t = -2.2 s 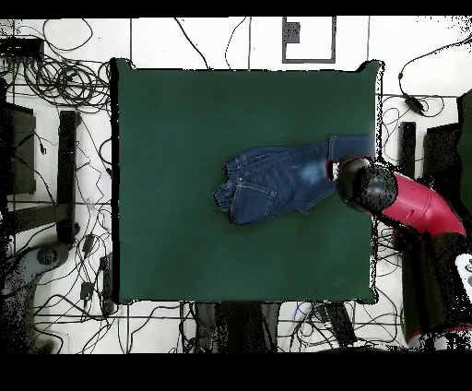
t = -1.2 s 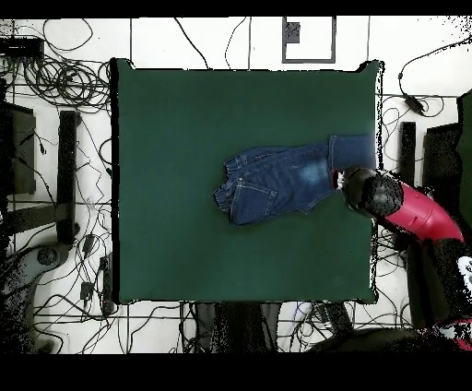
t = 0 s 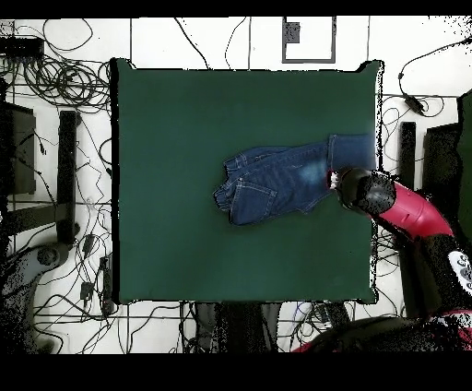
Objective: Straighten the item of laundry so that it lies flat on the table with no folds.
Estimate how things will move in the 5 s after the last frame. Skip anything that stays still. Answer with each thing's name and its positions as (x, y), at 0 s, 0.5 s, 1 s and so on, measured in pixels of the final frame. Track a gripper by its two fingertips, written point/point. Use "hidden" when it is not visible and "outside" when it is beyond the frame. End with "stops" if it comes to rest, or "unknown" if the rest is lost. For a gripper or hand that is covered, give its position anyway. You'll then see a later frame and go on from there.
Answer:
gripper: (331, 173)/(345, 172) (336, 168)/(336, 168) (337, 166)/(337, 166) (337, 165)/(337, 165) (339, 166)/(339, 166) (352, 166)/(352, 166) (365, 160)/(365, 160) (372, 159)/(372, 159) (376, 159)/(376, 159) (377, 158)/(377, 158) (372, 147)/(372, 147)

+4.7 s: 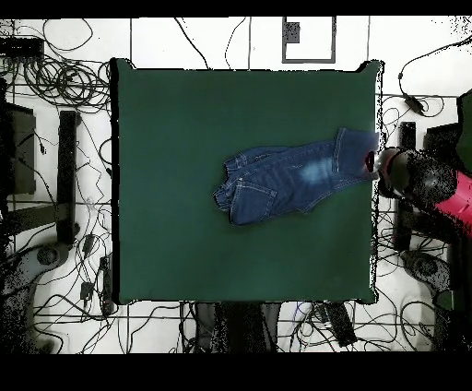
gripper: (377, 154)/(377, 154) (367, 141)/(367, 141) (352, 133)/(352, 133) (343, 132)/(343, 132) (333, 137)/(340, 136) (333, 136)/(349, 134) (332, 136)/(347, 133) (330, 134)/(345, 131) (330, 134)/(346, 131) (330, 134)/(346, 131) (334, 130)/(350, 127)

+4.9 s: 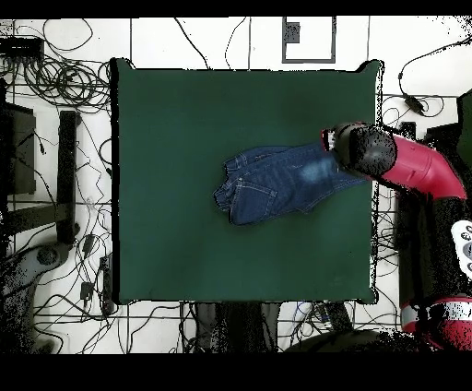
gripper: (333, 131)/(348, 128) (340, 122)/(356, 119) (332, 125)/(347, 123) (327, 129)/(342, 126) (326, 129)/(341, 126) (327, 132)/(342, 130) (329, 141)/(343, 139) (329, 142)/(343, 140) (329, 142)/(343, 140) (336, 141)/(339, 141) (340, 140)/(340, 140)

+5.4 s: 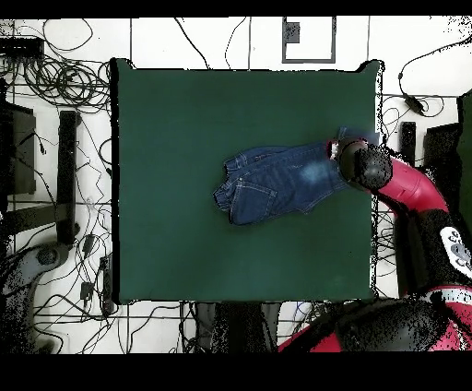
gripper: (340, 140)/(340, 140) (344, 139)/(344, 139) (356, 138)/(356, 138) (365, 138)/(365, 138) (374, 144)/(374, 144) (380, 147)/(380, 147) (387, 152)/(387, 152) (384, 150)/(388, 150) (380, 146)/(395, 147) (379, 145)/(395, 146) (373, 143)/(388, 143)

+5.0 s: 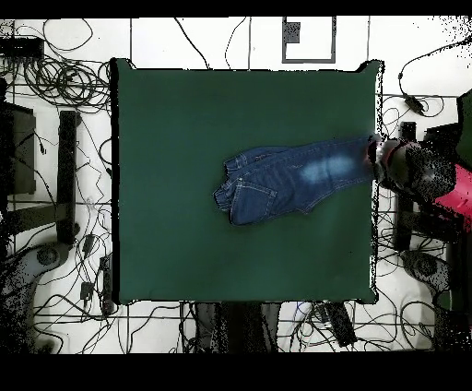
gripper: (373, 143)/(389, 143) (355, 144)/(371, 143) (342, 151)/(357, 149) (340, 153)/(354, 152) (338, 153)/(353, 151) (333, 151)/(347, 150) (328, 153)/(341, 152) (328, 153)/(341, 152) (331, 151)/(345, 150) (338, 147)/(352, 146) (339, 148)/(354, 147)

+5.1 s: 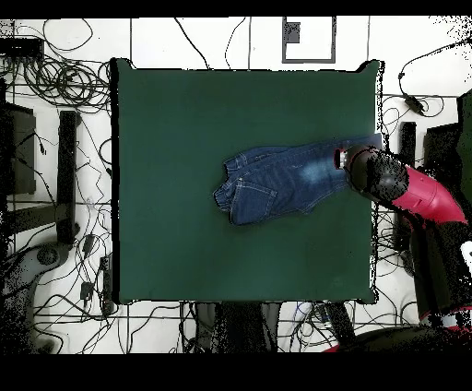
gripper: (339, 149)/(354, 147) (335, 153)/(349, 152) (332, 154)/(346, 153) (332, 154)/(346, 153) (342, 151)/(342, 151) (342, 151)/(342, 151) (342, 151)/(342, 151) (342, 147)/(342, 147) (344, 140)/(344, 140) (343, 143)/(347, 142) (343, 146)/(358, 144)

